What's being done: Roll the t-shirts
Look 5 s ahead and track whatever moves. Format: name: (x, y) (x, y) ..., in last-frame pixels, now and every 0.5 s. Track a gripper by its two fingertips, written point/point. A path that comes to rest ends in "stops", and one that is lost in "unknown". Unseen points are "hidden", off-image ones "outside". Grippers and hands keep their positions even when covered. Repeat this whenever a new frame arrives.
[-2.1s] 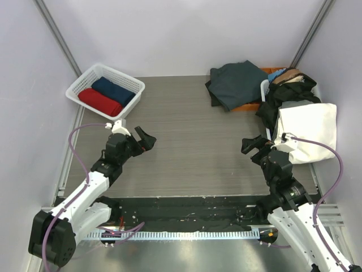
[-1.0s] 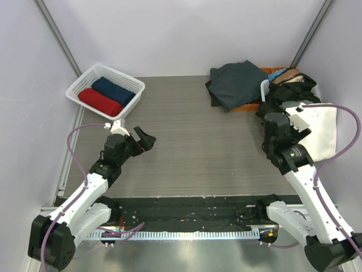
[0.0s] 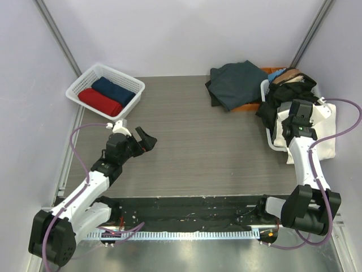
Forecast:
white floral t-shirt: (306, 133) (296, 129) (236, 109) (165, 99) (174, 127) (178, 139) (178, 139) (177, 139) (173, 139) (165, 137) (163, 131)
robot's left gripper: (141, 145)/(156, 139) (142, 146)/(156, 140) (142, 145)/(156, 139) (139, 144)/(154, 137) (139, 145)/(154, 139) (148, 153)/(160, 147) (153, 158)/(165, 153) (160, 159)/(160, 159) (156, 142)/(156, 142) (155, 101)/(155, 101) (157, 68)/(157, 68)
robot's right gripper: (292, 124)/(292, 125) (296, 117)/(296, 117) (228, 73)/(228, 73) (212, 91)/(227, 95) (211, 151)/(218, 152) (202, 154)/(209, 154) (199, 157)/(208, 157) (192, 158)/(201, 158) (183, 155)/(192, 154) (183, 147)/(195, 145) (179, 146)/(192, 144)

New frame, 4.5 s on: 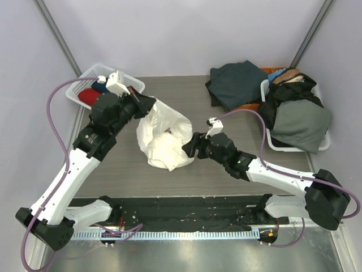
white floral t-shirt: (164, 137) (163, 131) (162, 125) (163, 124) (161, 125) (157, 125) (157, 128) (165, 133) (166, 130) stops
robot's left gripper: (155, 99)/(155, 99) (157, 67)/(157, 67) (158, 70)/(158, 70) (158, 72)/(158, 72) (153, 72)/(153, 72) (145, 72)/(145, 72) (92, 74)/(92, 74) (80, 84)/(80, 83) (131, 74)/(132, 74) (129, 90)/(142, 82) (115, 122)/(128, 114)
robot's right gripper: (183, 147)/(195, 145) (179, 146)/(191, 144) (187, 152)/(197, 147) (171, 159)/(183, 154) (179, 133)/(195, 131) (188, 135)/(188, 135) (205, 115)/(205, 115) (200, 139)/(200, 139) (206, 119)/(216, 119) (202, 136)/(213, 136) (186, 154)/(197, 154)

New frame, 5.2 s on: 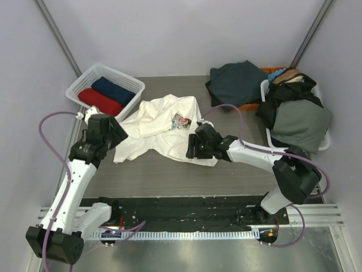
white floral t-shirt: (168, 130) (168, 130) (174, 125) (175, 125) (175, 125) (177, 125) (180, 129) (182, 131) stops
robot's left gripper: (112, 141)/(125, 132) (112, 155)/(123, 146) (113, 157)/(122, 148) (113, 160)/(122, 152) (115, 160)/(123, 152) (115, 154)/(119, 151) (114, 154)/(118, 151) (113, 151)/(116, 148) (112, 151)/(116, 147) (112, 151)/(116, 147) (114, 157)/(121, 151)
robot's right gripper: (187, 155)/(198, 155) (190, 148)/(190, 148) (226, 85)/(243, 93) (221, 131)/(231, 134) (208, 147)/(220, 148) (218, 147)/(218, 147) (228, 149)/(244, 155) (233, 165)/(241, 169) (232, 167)/(239, 170) (231, 167)/(239, 172) (237, 162)/(237, 162)

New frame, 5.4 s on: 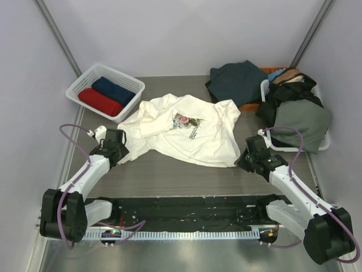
white floral t-shirt: (182, 131) (182, 131) (181, 130) (172, 122) (167, 131) (173, 141) (194, 89) (195, 70) (195, 113) (194, 123) (193, 127)
robot's left gripper: (114, 158)/(122, 151) (114, 160)/(121, 154) (122, 158)/(122, 158) (106, 115)/(106, 115) (43, 76)/(43, 76) (98, 54)/(99, 54) outside (124, 61)/(124, 61) (126, 131)/(126, 131) (120, 154)/(120, 154) (120, 154)/(120, 154)
robot's right gripper: (236, 163)/(236, 163) (235, 163)/(235, 163) (235, 162)/(235, 162) (241, 125)/(241, 125) (277, 92)/(277, 92) (260, 81)/(260, 81) (303, 22)/(303, 22) (277, 79)/(277, 79) (255, 140)/(255, 140) (257, 163)/(257, 163) (259, 165)/(259, 165)

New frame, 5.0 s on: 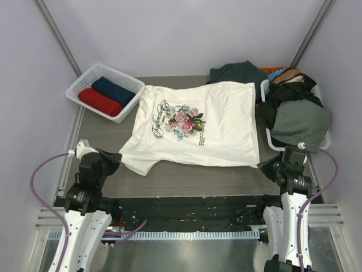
white floral t-shirt: (193, 127) (194, 124) (195, 120) stops
robot's left gripper: (120, 154)/(120, 154) (124, 139)/(124, 139) (127, 121)/(127, 120) (131, 109)/(131, 109) (134, 107)/(134, 107) (134, 102)/(134, 102) (134, 103)/(134, 102) (136, 103)/(142, 98) (132, 99)/(135, 97) (144, 95)/(144, 95) (143, 91)/(143, 91)
robot's right gripper: (259, 166)/(259, 166) (256, 155)/(256, 155) (261, 140)/(261, 140) (259, 134)/(259, 134) (256, 131)/(256, 131) (257, 129)/(257, 129) (257, 127)/(257, 127) (253, 119)/(259, 126) (249, 118)/(254, 123) (247, 119)/(252, 123) (243, 134)/(248, 139)

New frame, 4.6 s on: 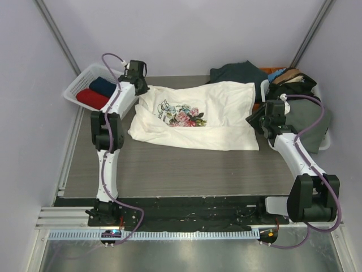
white floral t-shirt: (195, 117) (195, 117) (195, 117) (195, 117) (196, 118) (197, 120) (198, 123) (192, 133) stops
robot's left gripper: (144, 92)/(144, 92) (144, 94)/(147, 92) (141, 99)/(150, 95) (132, 134)/(141, 128) (128, 142)/(134, 136) (133, 141)/(138, 136) (131, 138)/(131, 138) (113, 154)/(121, 147) (123, 161)/(127, 156) (132, 165)/(136, 160) (136, 157)/(136, 156)
robot's right gripper: (246, 119)/(251, 123) (246, 137)/(250, 142) (248, 149)/(252, 156) (249, 145)/(251, 151) (255, 146)/(255, 146) (256, 156)/(256, 156) (255, 158)/(255, 158) (253, 163)/(253, 163) (252, 168)/(252, 168) stops

